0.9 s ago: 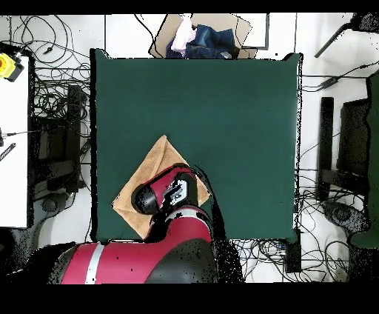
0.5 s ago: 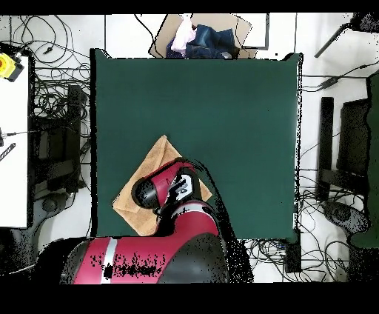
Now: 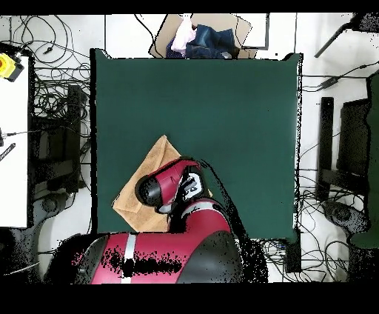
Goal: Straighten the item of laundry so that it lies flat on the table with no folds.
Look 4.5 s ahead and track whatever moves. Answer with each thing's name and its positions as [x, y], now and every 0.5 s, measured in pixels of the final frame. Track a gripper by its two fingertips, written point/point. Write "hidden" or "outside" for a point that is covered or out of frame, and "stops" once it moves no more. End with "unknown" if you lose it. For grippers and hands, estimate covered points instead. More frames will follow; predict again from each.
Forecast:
tan towel: [162, 194] [162, 194] [163, 193] [183, 188] [222, 182] [237, 179] [241, 179] [240, 180] [231, 183] [220, 187]
gripper: [177, 200]/[186, 198] [177, 199]/[186, 196] [179, 198]/[186, 192] [197, 189]/[201, 182] [244, 176]/[247, 169] [261, 175]/[264, 168] [262, 176]/[266, 170] [260, 180]/[270, 180] [238, 188]/[248, 187] [222, 192]/[232, 190]

